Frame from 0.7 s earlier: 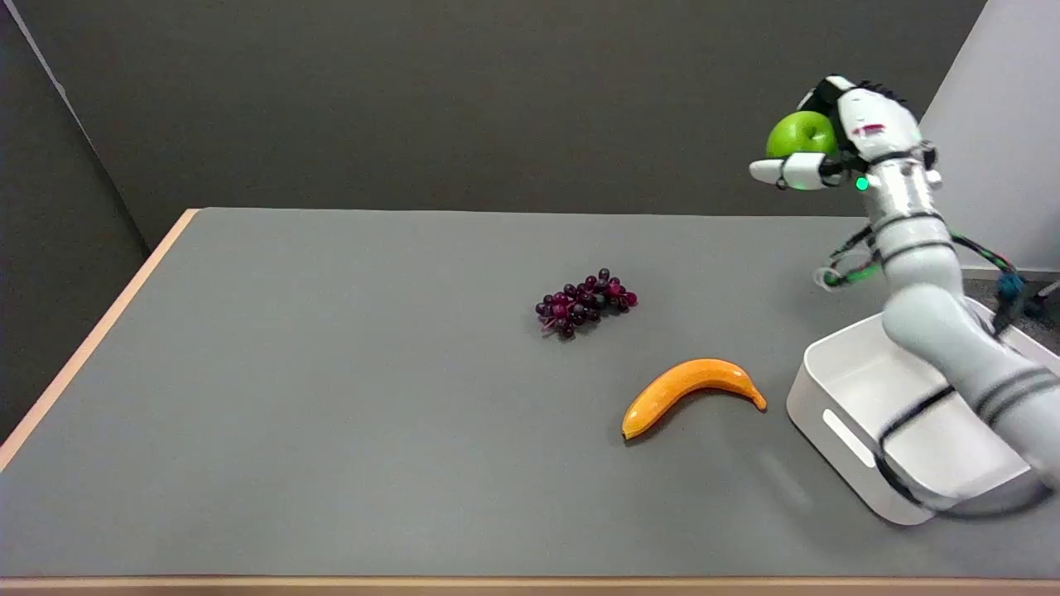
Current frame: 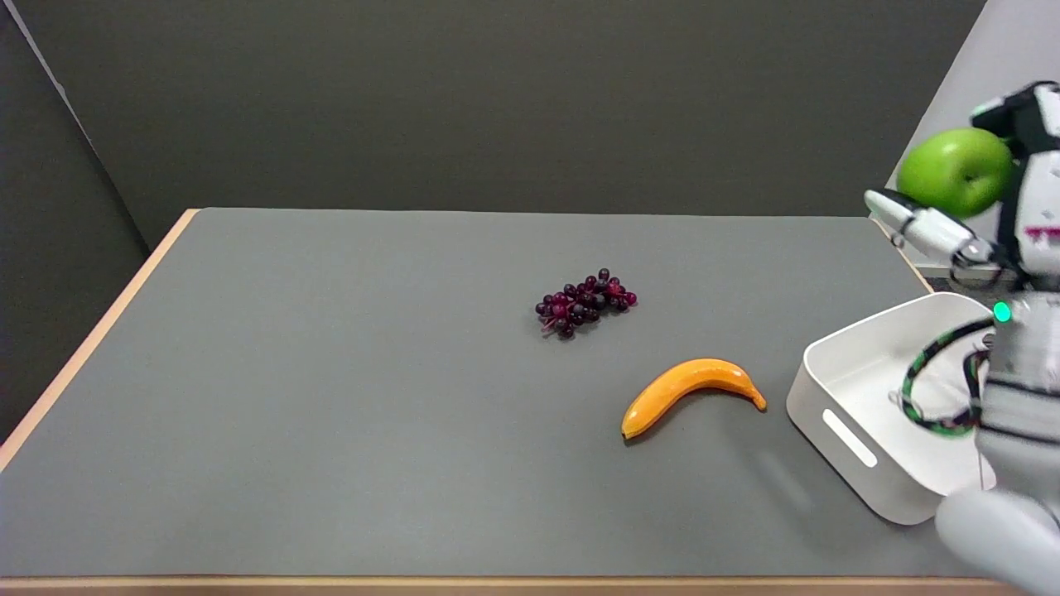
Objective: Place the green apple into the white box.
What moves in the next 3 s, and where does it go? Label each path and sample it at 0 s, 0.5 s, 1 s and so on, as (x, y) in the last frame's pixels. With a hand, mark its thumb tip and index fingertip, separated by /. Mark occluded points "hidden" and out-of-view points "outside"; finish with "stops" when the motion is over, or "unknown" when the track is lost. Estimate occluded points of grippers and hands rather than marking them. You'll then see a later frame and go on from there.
green apple: (956, 172) (1008, 243) (1028, 290) (1026, 311) (1020, 375) (1017, 414) (1017, 414)
robot hand: (868, 197)/(976, 114) (919, 257)/(1036, 195) (947, 297)/(1058, 248) (963, 308)/(1052, 261) (962, 317)/(1055, 279) (933, 305)/(1048, 240) (896, 275)/(1027, 156)

